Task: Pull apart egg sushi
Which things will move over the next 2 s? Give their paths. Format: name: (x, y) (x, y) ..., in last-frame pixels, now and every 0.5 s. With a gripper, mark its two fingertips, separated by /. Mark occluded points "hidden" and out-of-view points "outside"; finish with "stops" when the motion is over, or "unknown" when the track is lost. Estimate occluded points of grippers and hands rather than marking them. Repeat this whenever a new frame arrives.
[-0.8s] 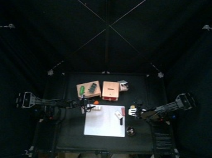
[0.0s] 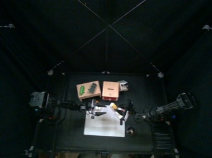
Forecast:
left gripper: (107, 113)/(107, 107) (109, 112)/(111, 105) stops

